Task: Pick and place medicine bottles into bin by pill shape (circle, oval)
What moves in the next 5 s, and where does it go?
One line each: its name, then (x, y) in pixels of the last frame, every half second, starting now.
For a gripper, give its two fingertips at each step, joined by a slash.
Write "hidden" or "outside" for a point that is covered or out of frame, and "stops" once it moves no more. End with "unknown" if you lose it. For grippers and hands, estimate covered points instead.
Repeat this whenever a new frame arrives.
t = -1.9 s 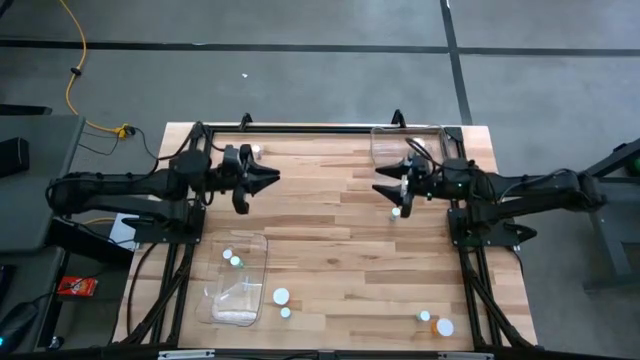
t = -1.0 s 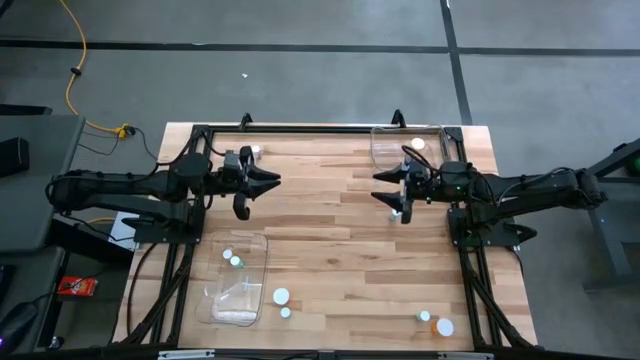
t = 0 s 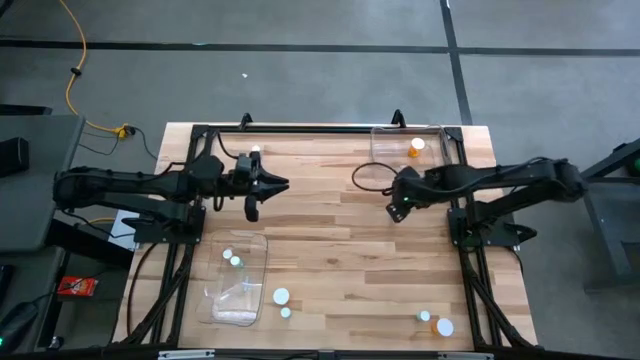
small white medicine bottle: hidden hidden hidden hidden (350, 187) (356, 171) (362, 156) hidden hidden hidden (419, 161)
robot's right gripper: (395, 205)/(408, 196) (390, 215)/(404, 207) (388, 218)/(401, 210) (392, 216)/(398, 212) (361, 195)/(363, 191) (349, 184)/(351, 179) (380, 148)/(385, 143) (413, 156)/(419, 154) (415, 160)/(421, 158) (414, 160)/(424, 159) (393, 132)/(404, 128)

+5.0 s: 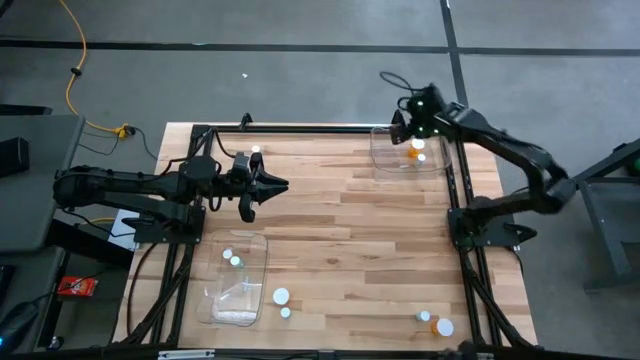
robot's left gripper: (289, 184)/(288, 187) (289, 179)/(289, 183) (289, 180)/(289, 184) (289, 180)/(289, 184) (289, 186)/(289, 191) (296, 226)/(291, 242) (293, 262)/(279, 277) (287, 279)/(275, 293) (286, 287)/(276, 303) stops
robot's right gripper: (393, 132)/(404, 128) (371, 180)/(371, 170) (370, 197)/(369, 184) stops

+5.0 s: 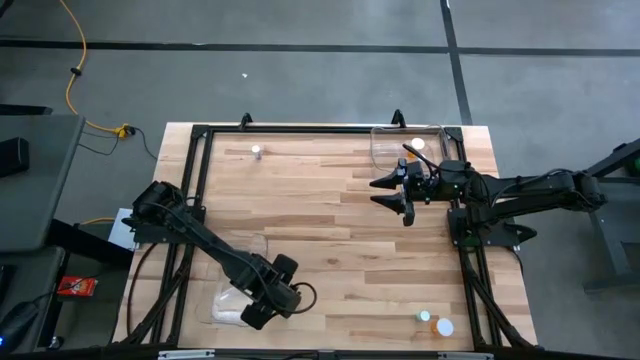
orange pill bottle with white cap: hidden hidden hidden hidden (312, 243) (317, 218) (319, 201) (316, 198) (319, 191) (319, 192) (321, 198)
robot's left gripper: (284, 289)/(274, 305) (284, 290)/(274, 306) (287, 290)/(277, 306) (289, 286)/(282, 298) (311, 231)/(308, 247) (313, 195)/(314, 208) (313, 191)/(315, 204) (310, 190)/(312, 202) (313, 183)/(315, 196) (313, 184)/(315, 197) (316, 192)/(317, 204)
robot's right gripper: (370, 197)/(369, 185) (370, 198)/(369, 185) (370, 199)/(369, 186) (370, 199)/(369, 186) (370, 198)/(369, 186) (370, 201)/(369, 189) (357, 201)/(356, 188) (350, 198)/(350, 185) (344, 202)/(345, 191) stops

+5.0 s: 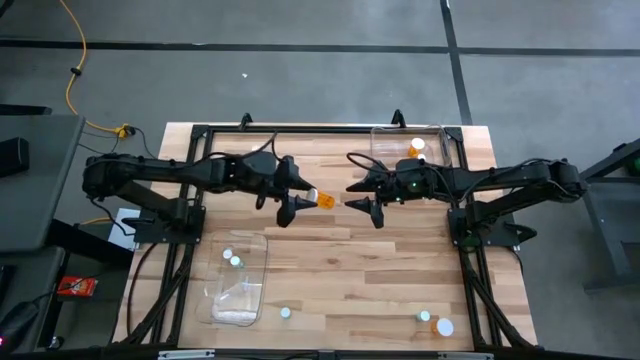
orange pill bottle with white cap: (321, 198) (334, 203) (336, 202) (338, 199) (336, 196) (330, 190) stops
robot's left gripper: (316, 192)/(317, 204) (331, 196)/(331, 209) (332, 194)/(333, 207) (336, 189)/(336, 202) (340, 184)/(340, 198) (327, 176)/(328, 189) stops
robot's right gripper: (345, 204)/(346, 192) (347, 207)/(348, 195) (348, 210)/(349, 198) (347, 207)/(348, 198) (345, 204)/(346, 198) (343, 201)/(344, 189) (330, 208)/(333, 188) (323, 200)/(325, 179) (323, 198)/(325, 181) stops

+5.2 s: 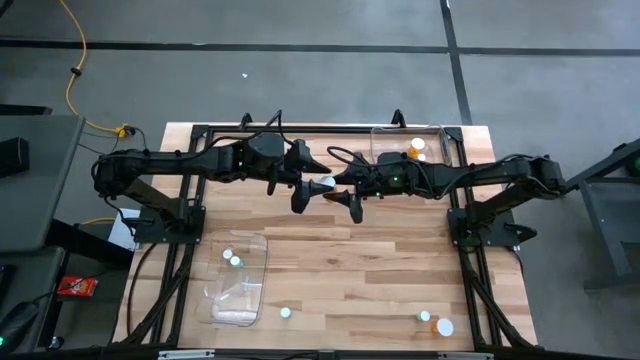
orange pill bottle with white cap: (329, 187) (333, 174) (332, 168) (326, 173) (319, 178) (319, 176) (319, 176) (317, 174) (315, 176) (316, 188) (314, 194)
robot's left gripper: (331, 173)/(333, 188) (311, 154)/(312, 173) (300, 171)/(301, 186) (318, 180)/(318, 195) (323, 178)/(321, 193) (327, 179)/(326, 193) (327, 181)/(326, 191) (324, 179)/(324, 190) (316, 179)/(316, 189) (314, 194)/(314, 204) (313, 195)/(313, 206)
robot's right gripper: (324, 195)/(325, 184) (329, 180)/(331, 169) (328, 179)/(329, 168) (315, 186)/(315, 175) (315, 184)/(315, 173) (315, 183)/(315, 172) (315, 183)/(315, 172) (322, 181)/(322, 170) (333, 178)/(335, 160) (330, 195)/(332, 178) (318, 206)/(319, 189)

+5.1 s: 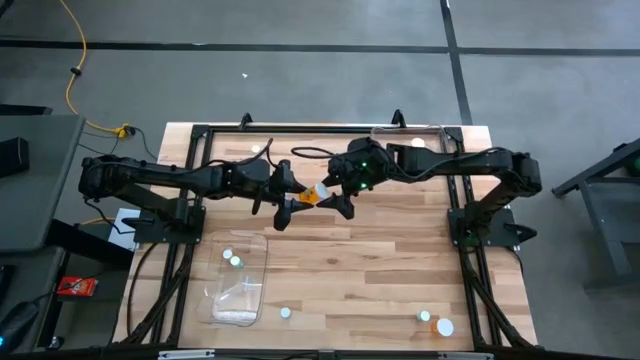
orange pill bottle with white cap: (314, 195) (313, 195) (340, 180) (373, 162) (396, 147) (401, 140) (397, 142) (393, 145) stops
robot's left gripper: (313, 195)/(313, 206) (313, 195)/(313, 206) (308, 187)/(309, 200) (274, 151)/(276, 166) (263, 137)/(265, 151) stops
robot's right gripper: (317, 206)/(319, 189) (316, 201)/(317, 190) (325, 191)/(327, 180) (379, 175)/(383, 164) (400, 141)/(410, 134) (395, 145)/(405, 141) (386, 144)/(396, 141) (384, 144)/(397, 141) (387, 136)/(400, 129) (378, 171)/(382, 164) (383, 178)/(385, 163)

